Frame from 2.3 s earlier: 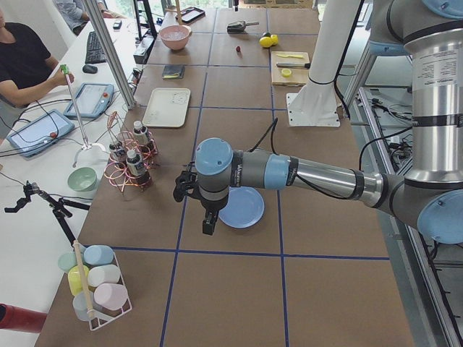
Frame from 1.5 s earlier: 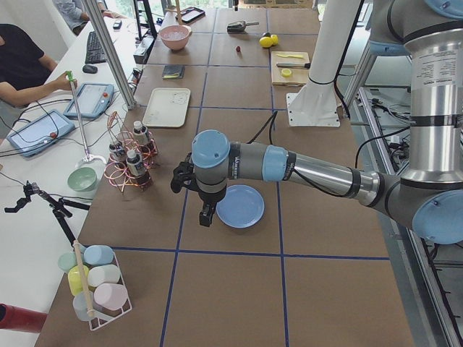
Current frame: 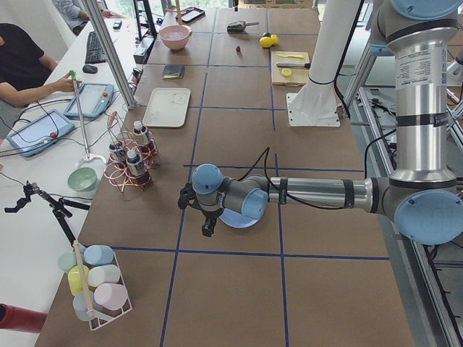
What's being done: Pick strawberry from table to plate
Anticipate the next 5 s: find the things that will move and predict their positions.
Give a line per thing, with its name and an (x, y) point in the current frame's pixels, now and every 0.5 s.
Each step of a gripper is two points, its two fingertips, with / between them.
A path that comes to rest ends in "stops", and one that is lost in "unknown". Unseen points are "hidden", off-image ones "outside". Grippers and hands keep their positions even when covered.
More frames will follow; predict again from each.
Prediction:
blue plate: (240, 206) (240, 206) (240, 206) (240, 205) (237, 186) (232, 151) (230, 112) (230, 107) stops
robot's left gripper: (211, 231)/(220, 209) (221, 235)/(228, 215) (227, 234)/(234, 216) (231, 230)/(235, 220) (232, 218)/(232, 217) (225, 182)/(225, 181) (227, 132)/(227, 132) (231, 119)/(231, 119) (233, 118)/(233, 117) (234, 119)/(233, 118) (234, 118)/(233, 111)

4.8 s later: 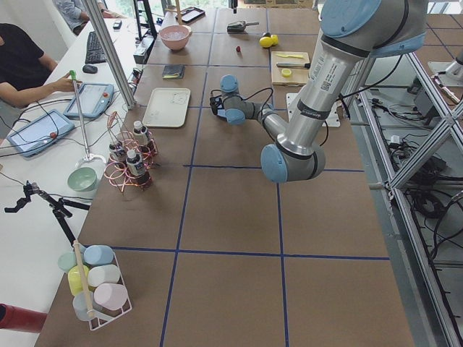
red strawberry: (238, 49) (238, 49) (238, 49) (238, 49) (238, 49) (237, 49) (235, 53) (233, 73) (231, 88) (228, 98) hidden
robot's left gripper: (234, 120)/(233, 114) (232, 117)/(231, 110) (223, 121)/(222, 113) (220, 123)/(219, 115) (220, 123)/(219, 115) (220, 123)/(219, 115) (221, 124)/(220, 116) (220, 142)/(221, 133) (218, 156)/(220, 147) stops
robot's right gripper: (236, 16)/(234, 11) (235, 33)/(235, 28) (238, 49)/(238, 43) (239, 53)/(239, 47) (239, 54)/(239, 49) (238, 54)/(238, 51) (234, 55)/(234, 53) (230, 73)/(231, 71) (231, 99)/(232, 96) (227, 107)/(229, 104) (226, 108)/(228, 105)

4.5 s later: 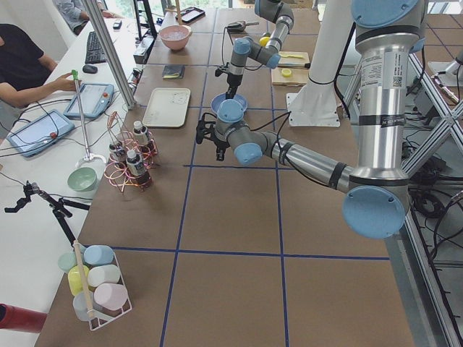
robot's left gripper: (218, 159)/(220, 149) (218, 159)/(220, 148) (218, 158)/(220, 148) (218, 158)/(220, 148) (218, 159)/(220, 148) (219, 163)/(221, 151) (216, 186)/(222, 174) (203, 225)/(211, 211) (201, 245)/(211, 220) (209, 239)/(217, 214) (208, 242)/(215, 217)
robot's right gripper: (227, 107)/(229, 104) (226, 108)/(228, 105) (227, 109)/(229, 106) (227, 109)/(229, 106) (226, 109)/(231, 102) (224, 90)/(229, 84) (221, 47)/(223, 41) (227, 17)/(226, 11) (232, 9)/(231, 3) stops

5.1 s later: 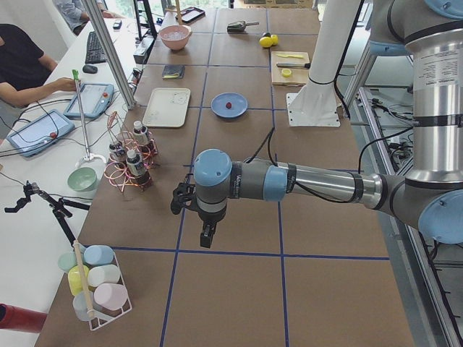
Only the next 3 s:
robot's left gripper: (208, 243)/(215, 217) (206, 244)/(213, 219) (210, 249)/(216, 223) (214, 249)/(220, 223) (215, 251)/(221, 226) stops

